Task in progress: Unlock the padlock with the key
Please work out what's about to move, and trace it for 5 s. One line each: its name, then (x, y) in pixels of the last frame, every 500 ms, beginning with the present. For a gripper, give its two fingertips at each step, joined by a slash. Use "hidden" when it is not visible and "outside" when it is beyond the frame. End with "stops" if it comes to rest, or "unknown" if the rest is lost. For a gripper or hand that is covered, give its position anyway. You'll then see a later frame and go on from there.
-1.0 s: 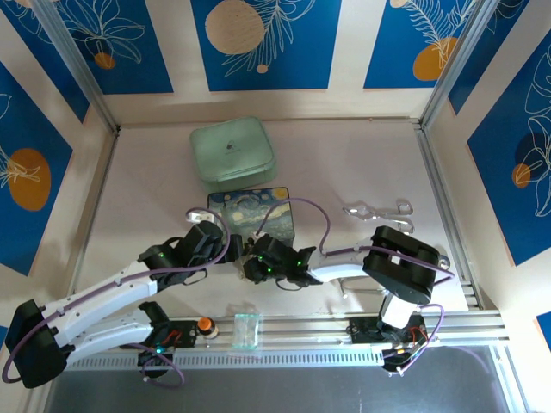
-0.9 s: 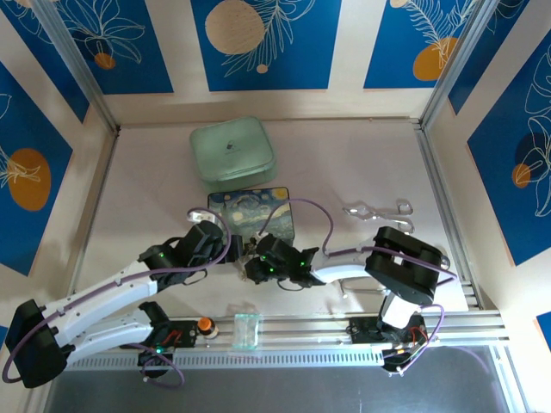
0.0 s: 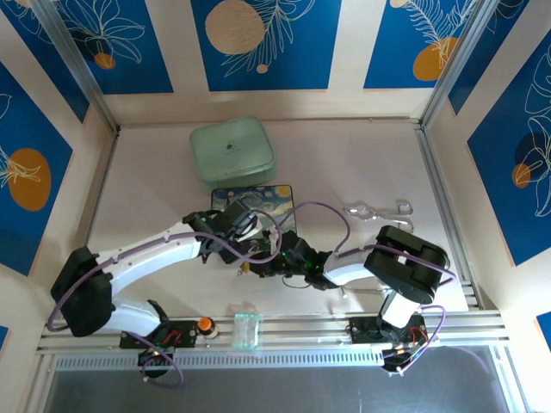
Starry Night tin box: (254, 220) (260, 217) (262, 216) (265, 214) (266, 213) (266, 213) (263, 212) (257, 207) (256, 206) stops
brass padlock: (246, 264) (252, 261) (259, 258) (265, 256) (269, 255) (268, 254) (270, 251) (273, 245) (277, 241) (282, 237) (287, 227)
small silver key: (239, 274) (245, 269) (253, 268) (261, 267) (264, 266) (261, 266) (262, 262) (263, 254) hidden hidden hidden
robot's left gripper: (223, 226)/(236, 248) (233, 225)/(241, 239) (239, 225)/(245, 238) (242, 226)/(249, 239) (243, 227)/(249, 240) (244, 229)/(250, 241) stops
robot's right gripper: (250, 262)/(251, 261) (257, 258)/(258, 258) (266, 255)/(267, 255) (274, 254)/(275, 254) (273, 255)/(273, 255) (272, 254)/(272, 254) (274, 250)/(274, 250) (277, 241)/(277, 241) (281, 236)/(281, 236) (279, 232)/(279, 233) (290, 226)/(290, 226)

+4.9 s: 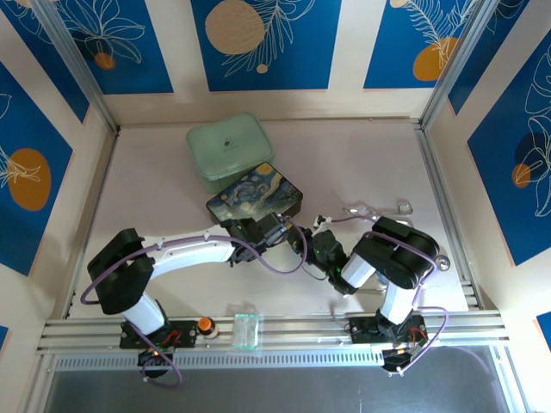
Starry Night tin box: (254, 204) (254, 204) (254, 204) (254, 204) (253, 203) (253, 203) (253, 203) (248, 202) (242, 200) stops
brass padlock: (286, 228) hidden hidden hidden hidden hidden (288, 228) (287, 231) hidden (303, 242) (303, 242)
small silver key: hidden hidden hidden hidden hidden hidden (286, 236) (285, 237) hidden (303, 254) (303, 254)
robot's left gripper: (247, 230)/(253, 242) (247, 230)/(253, 242) (247, 230)/(253, 242) (247, 230)/(253, 242) (247, 230)/(253, 242) (244, 225)/(253, 241) (231, 218)/(251, 242) (213, 220)/(238, 238) (190, 220)/(221, 231) (171, 213)/(204, 214) (143, 211)/(174, 208)
robot's right gripper: (288, 227)/(288, 227) (284, 229)/(293, 233) (273, 241)/(287, 235) (274, 235)/(281, 231) (286, 224)/(290, 223) (290, 233)/(295, 232) (294, 220)/(309, 222) (290, 225)/(304, 225) (299, 239)/(313, 239) (309, 210)/(340, 211) (354, 192)/(384, 195)

